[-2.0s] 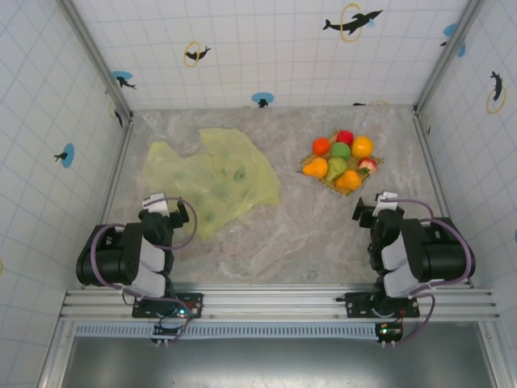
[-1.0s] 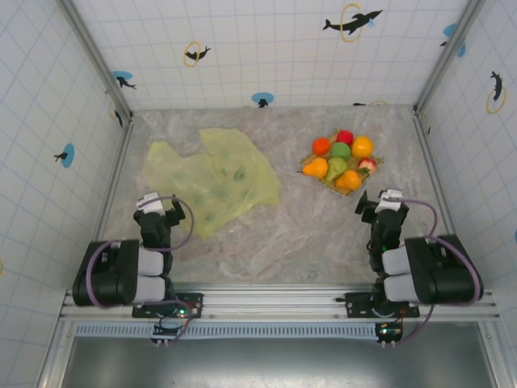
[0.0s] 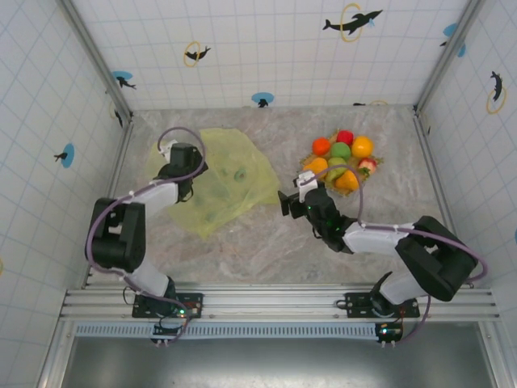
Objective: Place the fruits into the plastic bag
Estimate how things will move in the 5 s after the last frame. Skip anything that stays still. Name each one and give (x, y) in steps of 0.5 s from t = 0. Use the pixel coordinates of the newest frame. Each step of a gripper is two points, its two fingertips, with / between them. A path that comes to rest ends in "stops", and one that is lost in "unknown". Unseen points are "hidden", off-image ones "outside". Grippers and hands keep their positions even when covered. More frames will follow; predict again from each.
yellow-green plastic bag: (216, 179) (220, 179) (220, 179) (198, 201) (190, 212) (189, 216) (197, 212) (210, 203) (224, 193) (227, 192) (220, 190)
robot's left gripper: (174, 170)/(197, 158) (194, 170)/(194, 170) (191, 160)/(191, 160) (170, 174)/(191, 160) (149, 177)/(174, 163) (127, 171)/(151, 156) (151, 170)/(151, 170) (186, 116)/(186, 116) (212, 124)/(212, 124) stops
robot's right gripper: (280, 191)/(307, 181) (280, 194)/(307, 184) (268, 178)/(291, 174) (258, 203)/(266, 201) (240, 221)/(254, 214) (245, 218)/(258, 211) (257, 213)/(271, 207) (273, 188)/(290, 180) (272, 185)/(291, 174) (280, 172)/(300, 163) (272, 186)/(279, 182)

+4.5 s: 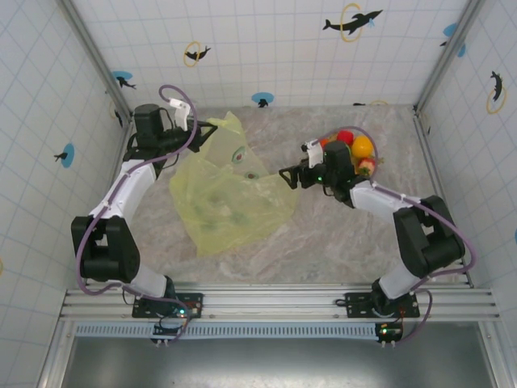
yellow-green plastic bag: (227, 192) (220, 190) (208, 192) (201, 185) (196, 180) (196, 180) (195, 176) (217, 176) (225, 187) (225, 192) (219, 195)
robot's left gripper: (217, 127)/(217, 127) (216, 123)/(216, 123) (223, 120)/(234, 122) (188, 140)/(216, 138) (178, 165)/(206, 159) (194, 180)/(220, 179) (204, 170)/(204, 170) (208, 147)/(208, 147) (218, 157)/(218, 157) (222, 161)/(222, 161) (212, 171)/(221, 171)
robot's right gripper: (280, 172)/(300, 163) (272, 186)/(279, 182) (246, 218)/(247, 216) (247, 208)/(251, 204) (251, 205)/(257, 201) (258, 202)/(266, 199) (268, 202)/(277, 199) (270, 188)/(288, 178) (265, 183)/(289, 166) (260, 176)/(278, 159) (255, 165)/(255, 165)

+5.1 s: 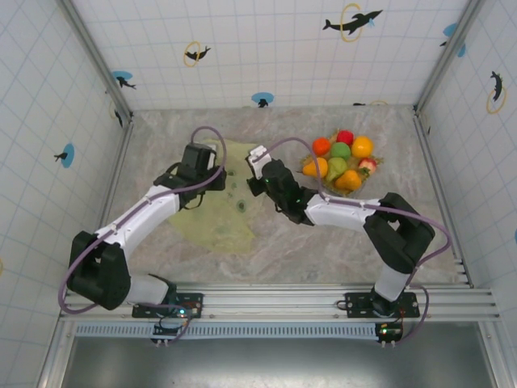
yellow-green plastic bag: (217, 196) (208, 197) (204, 195) (217, 188) (230, 182) (237, 178) (235, 180) (234, 181) (234, 181) (236, 183) (238, 185)
orange fruit with knobbed top: (348, 180) (348, 180) (348, 180) hidden hidden hidden hidden (348, 181) (347, 183) (304, 201) (273, 216)
robot's left gripper: (212, 174)/(225, 174) (202, 184)/(225, 184) (208, 186)/(216, 186) (221, 161)/(221, 161) (225, 154)/(225, 154) (230, 166)/(230, 166) stops
robot's right gripper: (251, 164)/(251, 163) (246, 161)/(246, 161) (249, 158)/(249, 158) (272, 146)/(272, 146) (266, 154)/(289, 144) (310, 157)/(336, 154) (340, 171)/(367, 173) (339, 178)/(359, 182) (342, 178)/(359, 181) (300, 201)/(314, 195) (268, 220)/(280, 209)

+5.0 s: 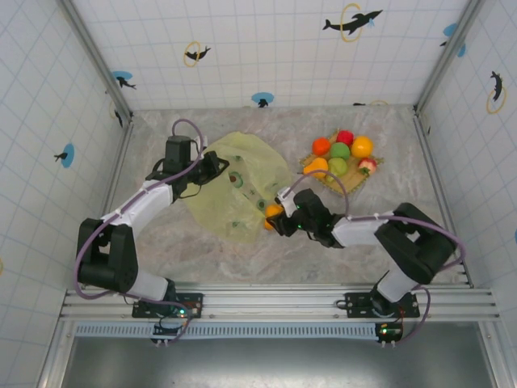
orange fruit with knobbed top: (273, 216) (256, 203) (239, 190) (228, 180) (227, 177) stops
robot's right gripper: (268, 219)/(280, 209) (241, 178)/(255, 172) (227, 164)/(242, 163) (231, 179)/(249, 175) (253, 178)/(271, 172) (289, 169)/(310, 166) (304, 172)/(329, 159) (307, 177)/(325, 156) (311, 177)/(324, 160) (311, 175)/(321, 160) (315, 184)/(330, 172)

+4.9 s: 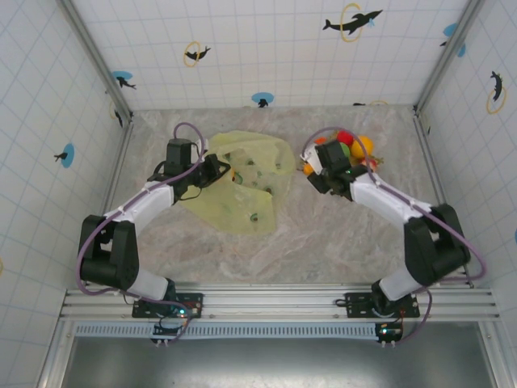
orange fruit with knobbed top: (226, 175) (226, 175) (227, 175) (226, 177) (222, 185) (220, 192) stops
yellow-orange pear: (316, 168) (293, 190) (263, 182) (244, 176) (240, 174) (236, 174) (232, 174) stops
robot's right gripper: (315, 177)/(329, 165) (290, 199)/(304, 187) (259, 194)/(272, 185) (230, 186)/(243, 181) (217, 192)/(230, 188) (228, 192)/(245, 187) (251, 184)/(271, 180) (268, 179)/(287, 174) (327, 167)/(356, 170) (325, 164)/(352, 168) (327, 165)/(345, 168)

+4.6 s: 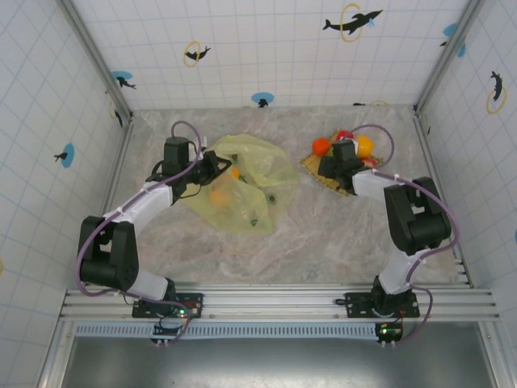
yellow-orange pear: (230, 174) (230, 174) (230, 174) (230, 174) (229, 174) (224, 177) (216, 180) stops
green pear: hidden hidden (301, 186) (278, 189) (250, 177) (236, 169) (228, 172) stops
robot's right gripper: (325, 162)/(350, 167) (327, 165)/(345, 168) (318, 166)/(335, 166) (267, 200)/(280, 191) (238, 184)/(249, 176) (222, 168)/(234, 165) (212, 176)/(227, 173) (227, 177)/(244, 174) (247, 175)/(268, 168) (277, 174)/(302, 167) (321, 166)/(350, 164)

